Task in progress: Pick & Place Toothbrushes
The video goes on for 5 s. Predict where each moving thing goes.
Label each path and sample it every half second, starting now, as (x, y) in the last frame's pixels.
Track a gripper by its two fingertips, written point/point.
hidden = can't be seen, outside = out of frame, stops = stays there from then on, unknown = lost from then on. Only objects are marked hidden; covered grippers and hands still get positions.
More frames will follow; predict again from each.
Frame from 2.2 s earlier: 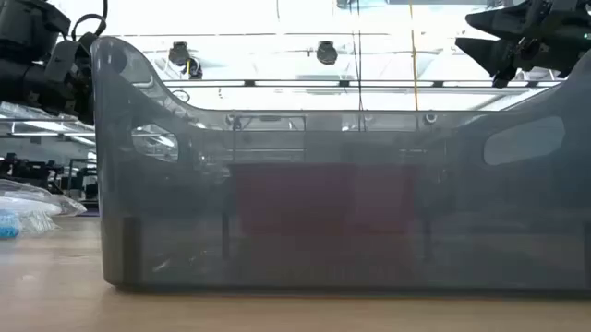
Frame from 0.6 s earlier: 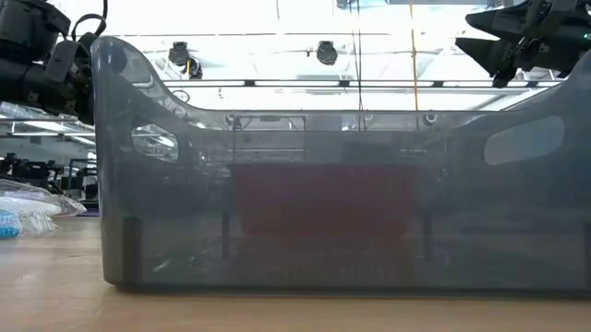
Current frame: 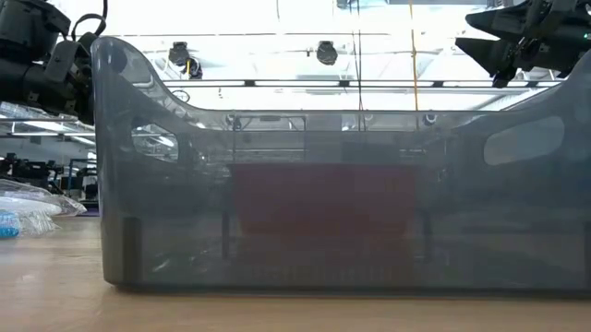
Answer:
robot's left gripper: (167, 114)/(163, 107) (168, 112)/(164, 105) (169, 114)/(167, 108) (172, 104)/(171, 98) (172, 104)/(171, 98) (172, 104)/(171, 98) (172, 104)/(171, 97) (172, 104)/(171, 97) (172, 99)/(172, 92) (173, 92)/(172, 84) (178, 61)/(175, 48)
robot's right gripper: (461, 41)/(453, 59) (462, 38)/(454, 58) (489, 13)/(463, 42) (462, 116)/(465, 127) (508, 171)/(513, 173) (521, 194)/(528, 194) (533, 208)/(541, 206) (547, 217)/(551, 216) (513, 198)/(513, 198) (383, 100)/(383, 100) (328, 41)/(328, 41)

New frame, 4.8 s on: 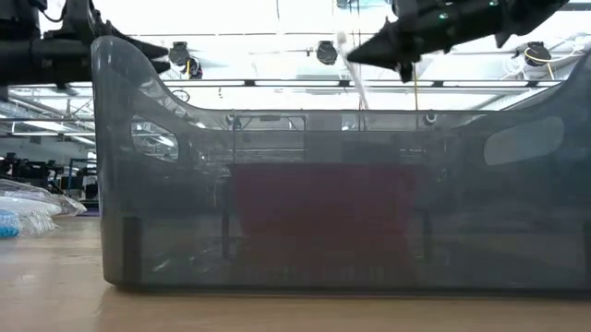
orange and white toothbrush: (355, 74) (339, 64) (324, 54) stops
robot's left gripper: (172, 62)/(170, 50) (209, 57)/(209, 45) (286, 55)/(289, 44) (313, 56)/(316, 44) (311, 58)/(318, 35) (313, 52)/(319, 32) (317, 60)/(324, 40) (318, 61)/(325, 41) (321, 61)/(326, 46) (324, 53)/(324, 52) (324, 54)/(324, 54)
robot's right gripper: (347, 55)/(347, 55) (321, 37)/(321, 37) (322, 34)/(322, 34) (322, 34)/(322, 34) (322, 33)/(322, 33) (322, 31)/(322, 31) (322, 30)/(322, 30) (322, 30)/(322, 30) (322, 31)/(322, 31) (322, 31)/(322, 31) (325, 37)/(326, 43)

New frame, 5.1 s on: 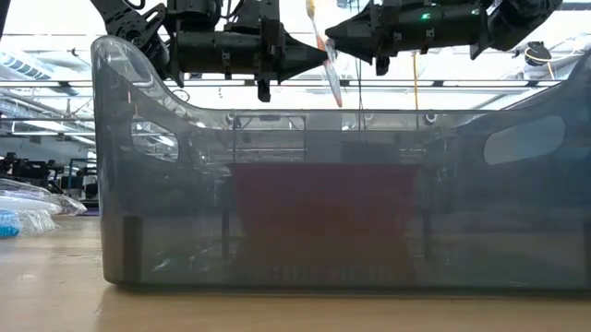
orange and white toothbrush: (324, 53) (307, 77) (296, 113) hidden hidden hidden hidden hidden hidden hidden hidden
robot's left gripper: (324, 54)/(324, 54) (304, 88)/(304, 88) (297, 113)/(297, 113) (295, 132)/(295, 132) (294, 156)/(295, 155) (292, 157)/(298, 155) (284, 144)/(290, 140) (175, 142)/(176, 138) (72, 169)/(77, 170) (23, 169)/(34, 173) (14, 175)/(27, 178)
robot's right gripper: (328, 33)/(329, 42) (346, 50)/(348, 62) (351, 65)/(352, 76) (352, 60)/(353, 72) (353, 61)/(354, 73) (354, 61)/(354, 73) (361, 79)/(361, 90) stops

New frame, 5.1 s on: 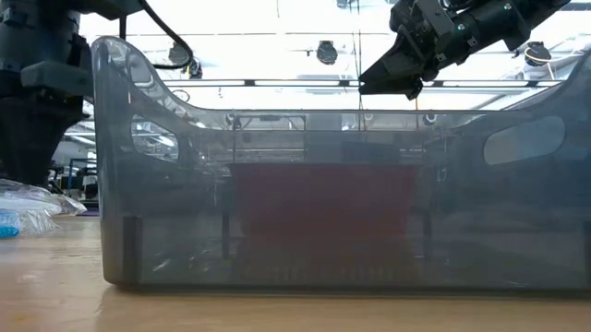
plastic-wrapped gray and white toothbrush: (20, 191) (20, 194) (20, 191) (115, 138) (199, 92) (245, 71) (290, 50) (319, 38) (336, 33) (354, 28) (382, 15)
robot's left gripper: (14, 181)/(27, 185) (8, 192)/(13, 195) (16, 187)/(16, 187) (134, 116)/(134, 116) (240, 73)/(240, 73) (321, 2)/(321, 2) (325, 1)/(325, 1) (326, 1)/(326, 1) (319, 4)/(323, 0) outside (293, 0)/outside
robot's right gripper: (362, 79)/(361, 90) (362, 79)/(361, 89) (362, 79)/(361, 89) (362, 79)/(361, 89) (358, 72)/(358, 83) (337, 43)/(336, 58) (316, 25)/(315, 42) (316, 19)/(316, 21) (320, 26)/(320, 27) (351, 4)/(350, 6) outside

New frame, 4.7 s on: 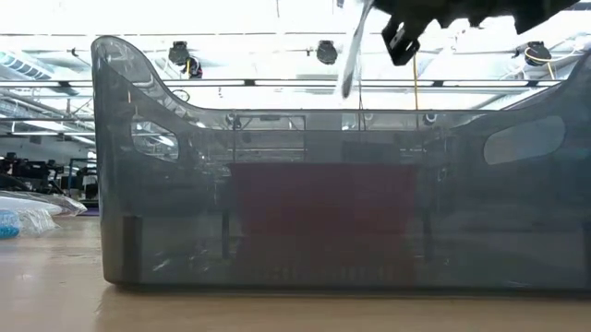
plastic-wrapped gray and white toothbrush: (361, 26) (385, 12) (358, 18) (304, 32) (318, 81) (344, 111) (357, 127) (365, 155) (366, 175) stops
robot's left gripper: outside (293, 0)/outside (293, 1)/outside (291, 5)/(298, 2) (290, 6)/(297, 4) (290, 6)/(297, 4) (290, 7)/(297, 4) (290, 7)/(296, 4) (289, 8)/(296, 5) (286, 13)/(293, 10) (286, 13)/(293, 10)
robot's right gripper: outside outside outside outside outside outside/(301, 1) outside outside/(331, 13) (366, 39)/(353, 61) (431, 110)/(428, 121) (456, 182)/(460, 183)

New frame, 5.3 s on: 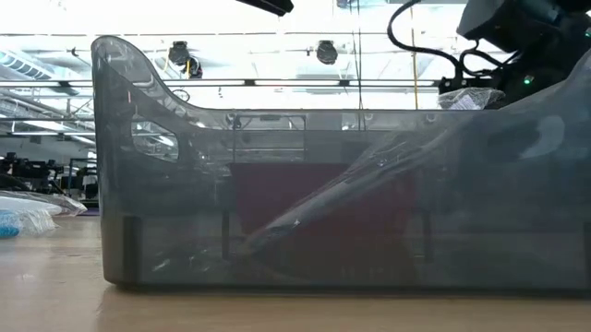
purple toothbrush: hidden hidden hidden hidden (420, 78) (397, 36) (375, 12) (370, 11) (354, 14) (336, 17) (317, 20)
robot's left gripper: (286, 13)/(293, 10) (286, 13)/(293, 10) (286, 13)/(293, 10) (286, 13)/(293, 10) (290, 12)/(297, 6) outside outside (372, 4)/outside outside (361, 10)/(361, 10) (327, 8)/(327, 8)
robot's right gripper: (460, 189)/(465, 189) (480, 208)/(485, 206) (486, 214)/(486, 214) (472, 199)/(473, 199) (402, 86)/(402, 87) outside outside outside outside outside outside

